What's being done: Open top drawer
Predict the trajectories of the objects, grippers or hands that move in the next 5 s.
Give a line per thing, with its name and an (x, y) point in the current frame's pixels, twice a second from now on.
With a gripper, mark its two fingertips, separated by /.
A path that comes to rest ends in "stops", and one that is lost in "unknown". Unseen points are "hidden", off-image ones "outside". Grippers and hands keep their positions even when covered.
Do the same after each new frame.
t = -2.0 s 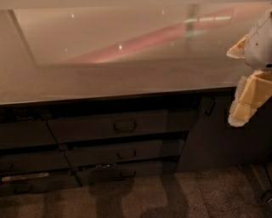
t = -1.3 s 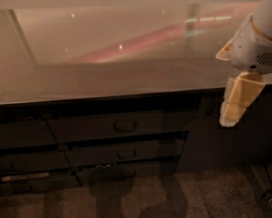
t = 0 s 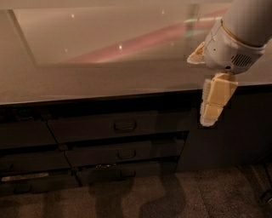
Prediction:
robot gripper: (189, 61)/(206, 124) (187, 62)/(205, 123) (185, 67)/(201, 123) (182, 75)/(197, 124) (181, 80)/(196, 128) (180, 84)/(195, 133) (179, 89)/(195, 139) (177, 100)/(194, 152) (176, 100)/(194, 152) (179, 102)/(191, 152) (179, 102)/(190, 152)

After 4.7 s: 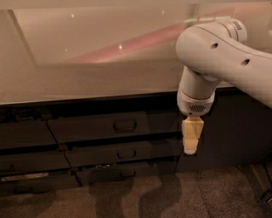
robot gripper: (180, 103)/(190, 152) (179, 102)/(191, 152) (177, 103)/(192, 153) (175, 104)/(193, 153) (173, 104)/(194, 154) (171, 104)/(194, 155) (170, 105)/(193, 153) (170, 106)/(192, 151) (171, 107)/(193, 151) (170, 107)/(190, 151) (168, 108)/(187, 152)

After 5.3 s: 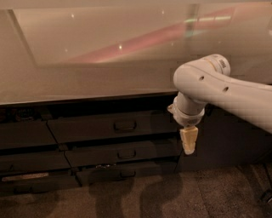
robot gripper: (168, 109)/(189, 152) (168, 109)/(190, 153) (169, 109)/(191, 152) (168, 108)/(192, 152) (167, 108)/(191, 152) (167, 107)/(191, 149) (168, 106)/(192, 146) (162, 109)/(187, 146) stops

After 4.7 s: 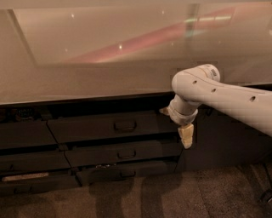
dark gray drawer: (122, 123) (122, 123) (122, 123) (122, 123) (122, 123) (122, 124) (122, 125) (122, 126) (122, 128) (122, 130) (122, 131)
robot gripper: (160, 111)/(187, 147) (162, 110)/(186, 145) (163, 109)/(185, 143) (163, 109)/(177, 134) (163, 109)/(174, 129) (163, 109)/(173, 127) (164, 111)/(173, 126) (166, 113)/(173, 125) (169, 116)/(175, 125) (171, 118)/(176, 126) (172, 120)/(176, 128)

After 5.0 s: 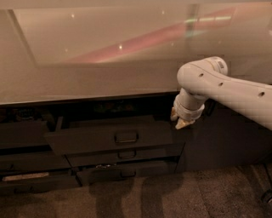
dark gray drawer: (122, 131) (122, 132) (122, 133) (122, 134) (122, 135) stops
robot gripper: (172, 120)/(176, 128) (172, 121)/(177, 129) (172, 124)/(177, 132) (172, 126)/(177, 135) (172, 127)/(177, 135) (172, 127)/(177, 136) (172, 128)/(177, 137) (172, 129)/(178, 138) stops

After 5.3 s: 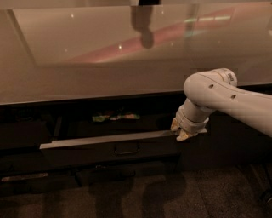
robot gripper: (172, 131)/(178, 140) (173, 133)/(178, 142) (173, 137)/(177, 144) (166, 159)/(169, 166) (165, 179)/(167, 186) (165, 176)/(168, 184) (165, 173)/(168, 181) (168, 169)/(171, 177) (176, 158)/(179, 166) (183, 141)/(187, 150) (186, 136)/(190, 144)

